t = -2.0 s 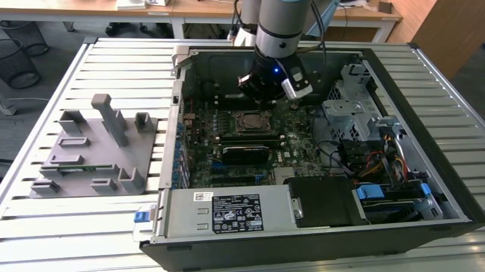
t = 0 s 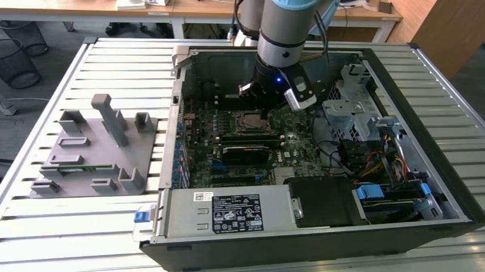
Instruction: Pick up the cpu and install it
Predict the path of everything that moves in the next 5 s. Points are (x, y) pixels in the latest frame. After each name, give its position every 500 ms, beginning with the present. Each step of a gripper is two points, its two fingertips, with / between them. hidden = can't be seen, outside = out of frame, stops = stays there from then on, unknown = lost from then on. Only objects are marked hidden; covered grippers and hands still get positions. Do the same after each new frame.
gripper: (263, 124)/(263, 124) (263, 121)/(263, 121) (263, 126)/(263, 126) (263, 129)/(263, 129) (263, 132)/(263, 132) (262, 133)/(261, 133) (258, 135)/(257, 135) (253, 136)/(252, 136) (248, 137)/(247, 137) stops

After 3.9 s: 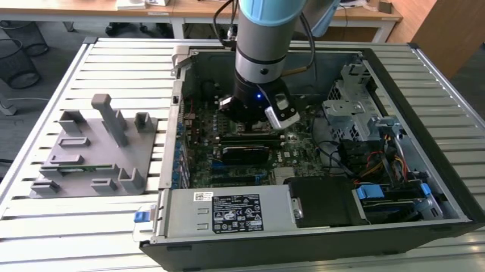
gripper: (248, 137)/(248, 137) (246, 138)/(246, 138) (246, 138)/(245, 138) (245, 139)/(245, 139) (243, 140)/(243, 140) (241, 141)/(241, 141) (238, 142)/(238, 142) (237, 142)/(237, 142) stops

